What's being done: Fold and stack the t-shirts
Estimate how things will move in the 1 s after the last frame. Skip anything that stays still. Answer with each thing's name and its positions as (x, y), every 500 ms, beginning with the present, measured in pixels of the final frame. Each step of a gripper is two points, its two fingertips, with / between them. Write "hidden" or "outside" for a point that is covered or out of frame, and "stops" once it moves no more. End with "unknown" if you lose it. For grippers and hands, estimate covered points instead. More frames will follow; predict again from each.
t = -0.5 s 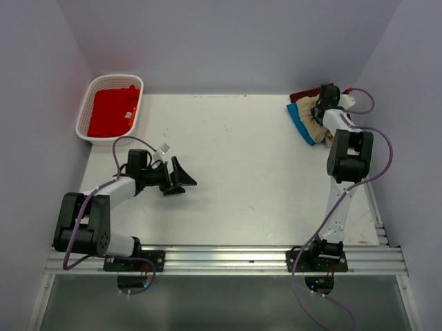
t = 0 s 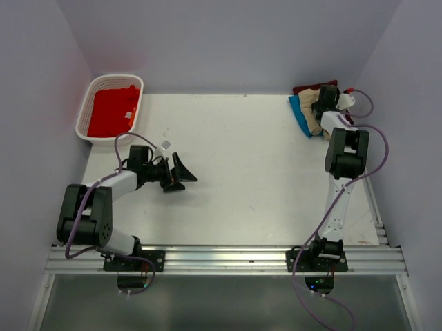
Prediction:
robot's left gripper: (185, 187)/(196, 179) (181, 151)/(193, 152) (175, 143)/(188, 149)
robot's right gripper: (318, 109)/(319, 109) (317, 93)/(323, 104) (265, 109)/(274, 110)

